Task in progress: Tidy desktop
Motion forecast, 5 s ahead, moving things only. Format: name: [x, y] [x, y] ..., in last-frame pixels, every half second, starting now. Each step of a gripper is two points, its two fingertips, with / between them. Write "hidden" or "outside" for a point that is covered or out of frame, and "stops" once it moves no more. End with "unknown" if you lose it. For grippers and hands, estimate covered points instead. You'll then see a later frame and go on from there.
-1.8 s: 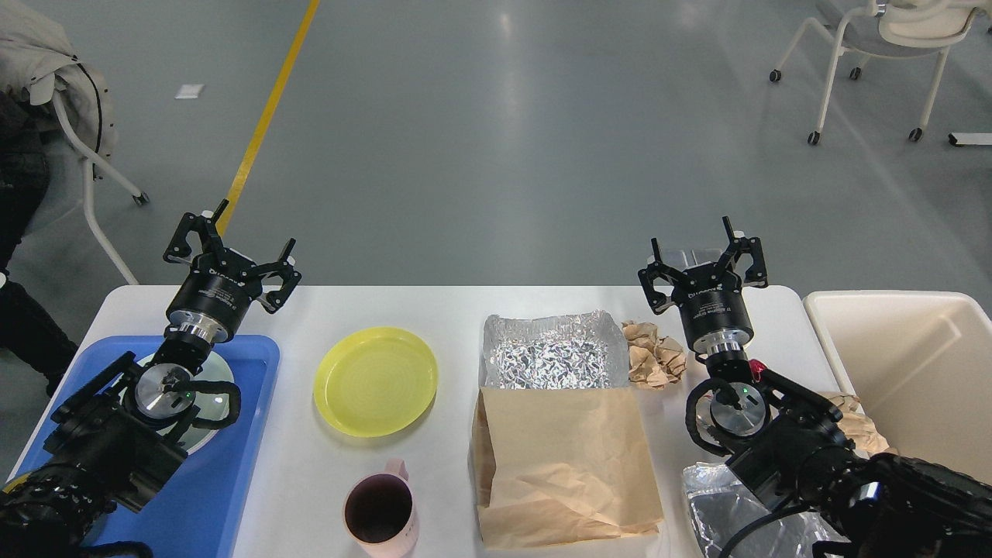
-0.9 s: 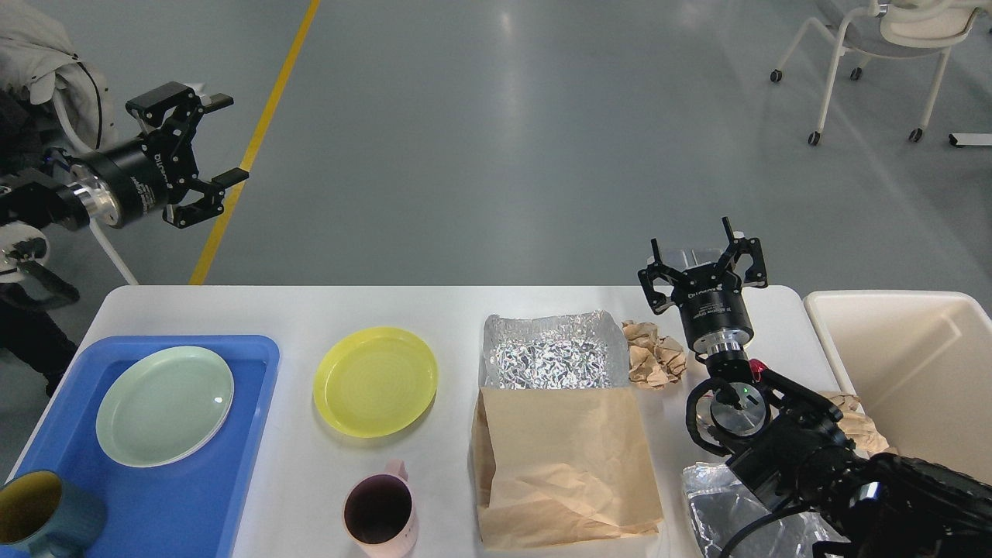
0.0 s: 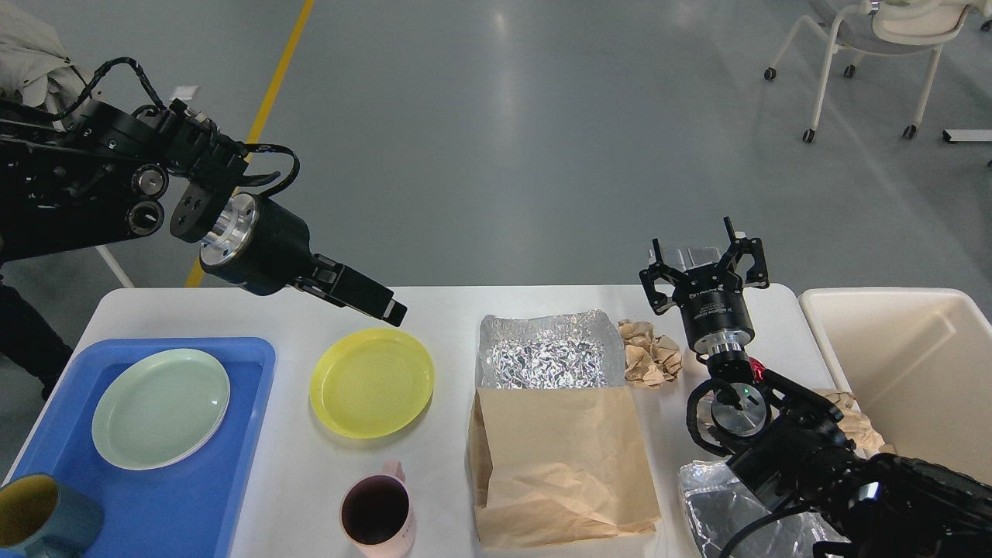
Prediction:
pink mug: [381, 513] [381, 513] [381, 513] [381, 513] [387, 503] [299, 427] [216, 447] [161, 494] [158, 508] [154, 522] [152, 530]
robot's left gripper: [404, 310]/[351, 290] [347, 427]/[289, 402] [374, 491]/[333, 460] [368, 496]/[349, 477] [372, 478]/[372, 478] [290, 385]/[290, 385] [122, 441]/[122, 441] [135, 491]/[133, 491] [155, 524]/[109, 507] [192, 399]/[133, 382] outside

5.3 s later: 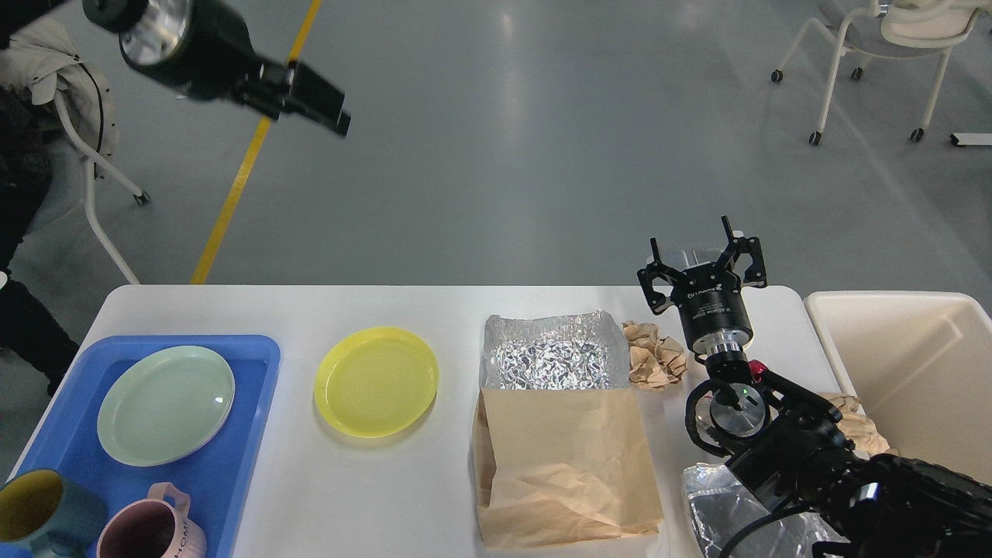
yellow plate: [377, 381] [377, 381] [377, 381] [377, 381] [377, 381] [381, 385] [385, 392] [374, 360] [316, 241] [158, 316] [134, 388]
robot's left gripper: [344, 145]/[282, 132] [355, 334]/[301, 322] [342, 382]/[295, 372] [331, 385]/[297, 378] [330, 387]/[301, 381] [330, 389]/[328, 389] [331, 387]/[331, 387] [320, 340]/[320, 340] [244, 200]/[244, 200] [60, 311]/[60, 311] [68, 366]/[68, 366]

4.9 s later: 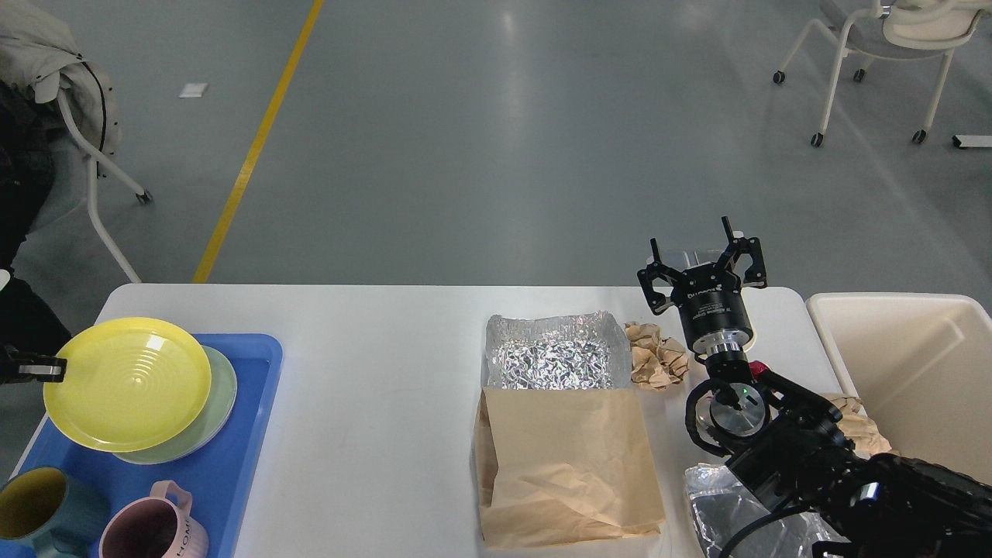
yellow plate: [127, 384] [155, 399] [168, 407] stops
robot's left gripper: [58, 365]/[58, 365] [96, 382]/[83, 380] [117, 376]/[67, 373] [127, 163]/[77, 175] outside/[219, 0] [257, 39]/[306, 106] [281, 107]/[329, 165] [294, 109]/[347, 164] [280, 91]/[339, 143] [282, 97]/[340, 148] [269, 169]/[326, 212]

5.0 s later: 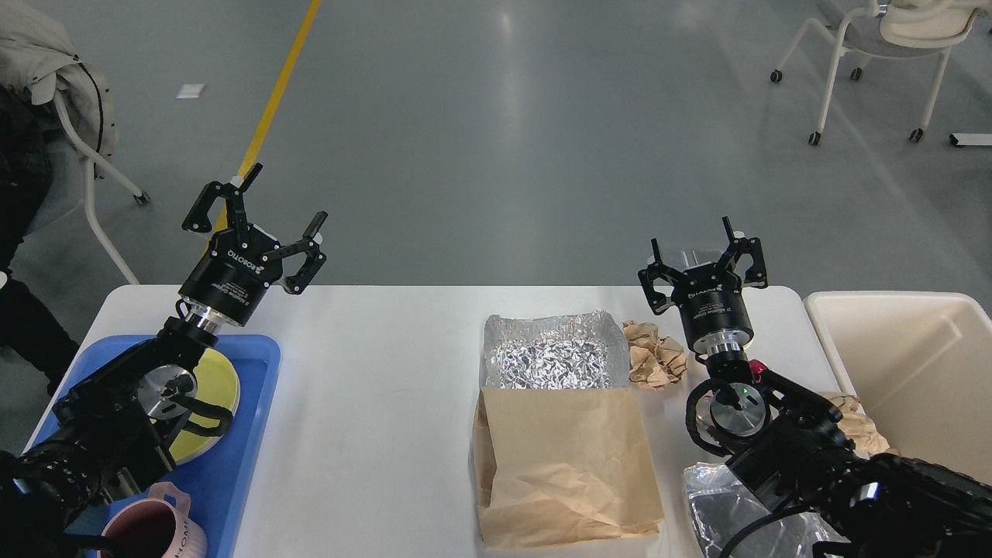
robot's left gripper: [269, 168]/[326, 211] [281, 201]/[335, 245] [277, 216]/[330, 259] stops
robot's right gripper: [720, 210]/[655, 231] [720, 210]/[655, 231] [720, 210]/[656, 231] [721, 210]/[656, 231] [721, 210]/[656, 231] [721, 210]/[656, 231] [719, 210]/[655, 232] [701, 97]/[633, 131] outside outside outside

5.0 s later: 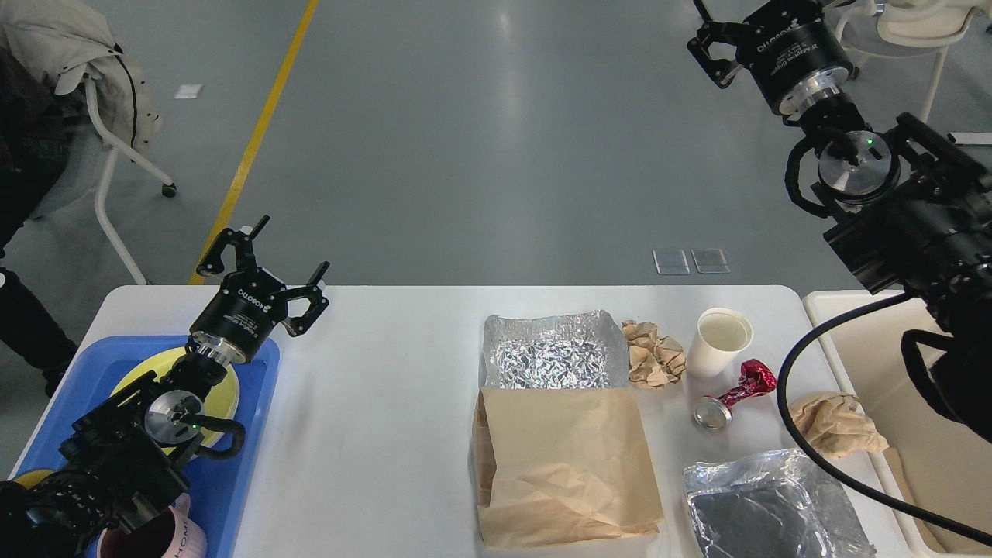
flat foil sheet: [775, 510] [775, 510] [775, 510] [775, 510] [775, 510] [775, 510] [775, 510] [775, 510] [776, 509] [779, 505] [749, 493]
robot's right gripper: outside outside/[699, 46] [601, 70]/[604, 136] [703, 283]/[770, 266] [793, 310]/[872, 325] [859, 434]/[936, 422] [836, 489]/[904, 480] [761, 436]/[825, 434] [652, 445]/[711, 451] [624, 457]/[675, 470] [633, 467]/[633, 467]

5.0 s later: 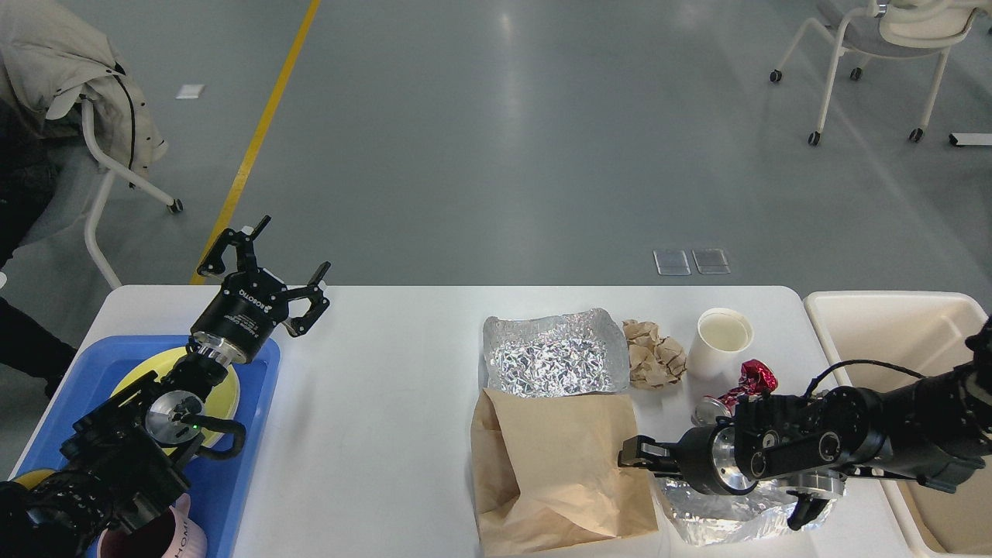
brown paper bag: [563, 471] [593, 439] [634, 378] [743, 248] [952, 218] [949, 359] [918, 383] [902, 361] [879, 415] stops
flat foil sheet: [749, 493] [753, 502] [802, 439] [901, 315] hidden hidden [986, 415] [949, 468] [944, 515] stops
robot's right gripper: [633, 467]/[633, 467] [664, 440]/[664, 440] [708, 363]/[708, 363] [827, 198]/[827, 198] outside outside [962, 391]/[962, 391] [897, 395]/[970, 402] [878, 360]/[948, 368] [835, 194]/[912, 203] [766, 274]/[846, 275]

